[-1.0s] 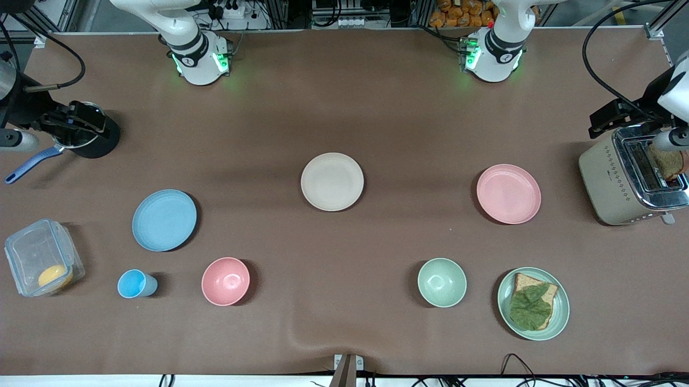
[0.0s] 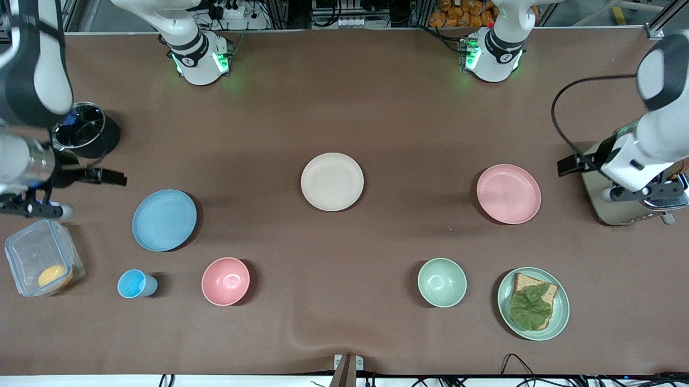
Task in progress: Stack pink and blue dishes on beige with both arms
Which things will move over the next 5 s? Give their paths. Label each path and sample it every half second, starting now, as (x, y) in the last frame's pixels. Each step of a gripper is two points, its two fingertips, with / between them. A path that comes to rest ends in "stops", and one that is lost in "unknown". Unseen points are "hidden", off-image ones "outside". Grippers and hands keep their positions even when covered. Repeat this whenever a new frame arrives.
pink plate: (508, 193) (508, 193) (508, 193) (508, 194) (507, 196) (474, 197) (397, 185) (352, 175) (335, 175) (332, 179) (332, 182)
blue plate: (165, 220) (165, 220) (165, 220) (165, 220) (165, 220) (165, 220) (164, 220) (166, 218) (176, 205) (203, 185) (241, 169)
robot's left gripper: (562, 172)/(600, 169) (543, 183)/(573, 178) (529, 194)/(554, 188) (529, 194)/(547, 190) (534, 193)/(537, 192) (507, 192)/(508, 192) (425, 172)/(426, 171) (378, 163)/(379, 162) (361, 164)/(362, 164) (355, 168)/(359, 167) (358, 190)/(382, 183)
robot's right gripper: (88, 178)/(123, 181) (95, 207)/(124, 213) (104, 206)/(131, 210) (120, 210)/(145, 214) (124, 212)/(149, 216) (134, 215)/(146, 217) (135, 214)/(138, 215) (134, 209)/(136, 210) (149, 204)/(150, 204) (155, 180)/(156, 180) (211, 172)/(212, 171)

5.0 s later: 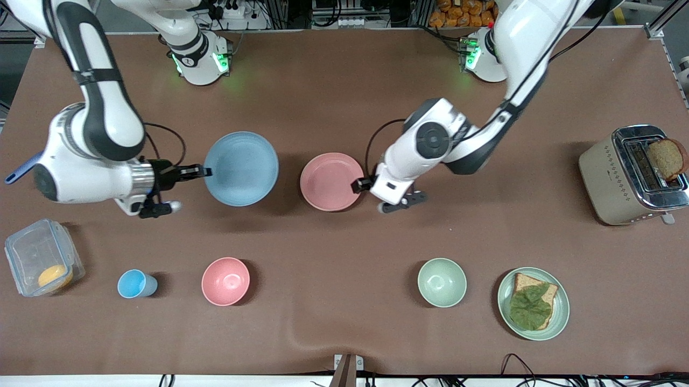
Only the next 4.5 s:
blue plate: (241, 169) (298, 166) (326, 170) (333, 172) (335, 175) stops
robot's left gripper: (358, 190)/(382, 183) (448, 190)/(481, 180) (531, 162)/(573, 156) (567, 148)/(612, 145) (572, 140)/(618, 136) (573, 136)/(619, 132) (573, 132)/(619, 128) (575, 130)/(619, 126) stops
robot's right gripper: (211, 172)/(212, 171) (268, 173)/(269, 172) (296, 175)/(297, 175) (303, 178)/(304, 178) (305, 179)/(309, 177) (274, 189)/(296, 183) (169, 200)/(200, 192) (69, 172)/(109, 165) (40, 148)/(83, 145) (41, 148)/(84, 145)

